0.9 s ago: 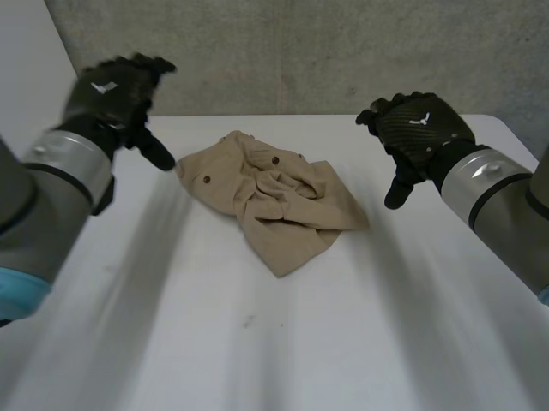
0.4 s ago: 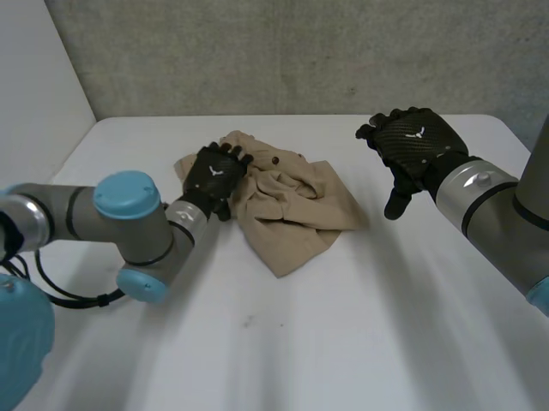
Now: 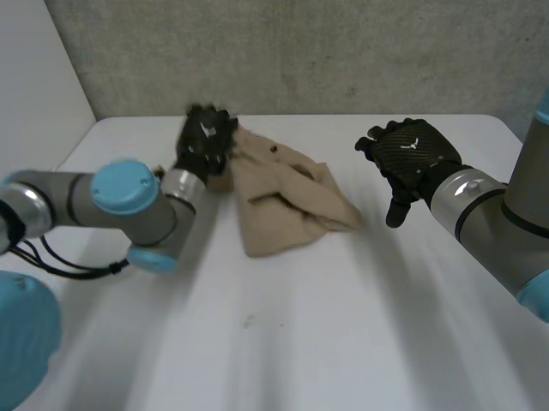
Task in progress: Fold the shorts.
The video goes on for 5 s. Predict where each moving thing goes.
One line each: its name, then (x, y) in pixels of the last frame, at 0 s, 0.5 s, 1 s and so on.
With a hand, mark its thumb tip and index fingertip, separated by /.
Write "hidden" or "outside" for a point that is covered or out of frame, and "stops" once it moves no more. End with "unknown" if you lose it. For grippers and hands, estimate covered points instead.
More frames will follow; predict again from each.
khaki shorts: (270, 190) (213, 167) (256, 231) (270, 248) (248, 211) (164, 147) (241, 244) (262, 258) (262, 242) (262, 227) (267, 238)
left robot hand: (220, 168)/(234, 128) (290, 167)/(313, 118) (291, 185)/(312, 127) (206, 226)/(226, 163) (161, 127)/(167, 86) outside (336, 217)/(368, 165) (224, 192)/(263, 91) (186, 208)/(210, 110) (148, 225)/(156, 129) (155, 258)/(168, 163)
right robot hand: (393, 223)/(358, 146) (402, 202)/(368, 121) (413, 195)/(379, 113) (399, 211)/(363, 131) (399, 215)/(362, 137) (413, 200)/(377, 119) (441, 181)/(409, 94) (407, 209)/(365, 128) (376, 181)/(347, 120) (345, 154)/(329, 111) (391, 208)/(367, 141)

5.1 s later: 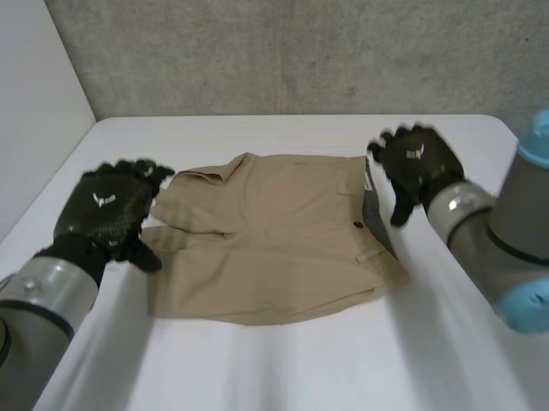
khaki shorts: (268, 241) (268, 241) (270, 238) (272, 236) (272, 232) (267, 218) (266, 205) (276, 215) (287, 225) (294, 232) (297, 233)
left robot hand: (156, 266)/(171, 171) (153, 360)/(178, 279) (156, 327)/(174, 267) (159, 295)/(171, 255) (161, 268)/(169, 243) (149, 234)/(156, 214) (141, 193)/(148, 172) (163, 186)/(172, 162) (186, 179)/(196, 153) (199, 192)/(212, 155) (199, 234)/(215, 174)
right robot hand: (397, 222)/(371, 148) (401, 294)/(372, 245) (400, 284)/(375, 239) (399, 275)/(377, 233) (401, 283)/(375, 240) (403, 255)/(382, 223) (413, 205)/(400, 184) (411, 206)/(397, 183) (409, 207)/(395, 182) (409, 222)/(395, 192) (412, 256)/(397, 219)

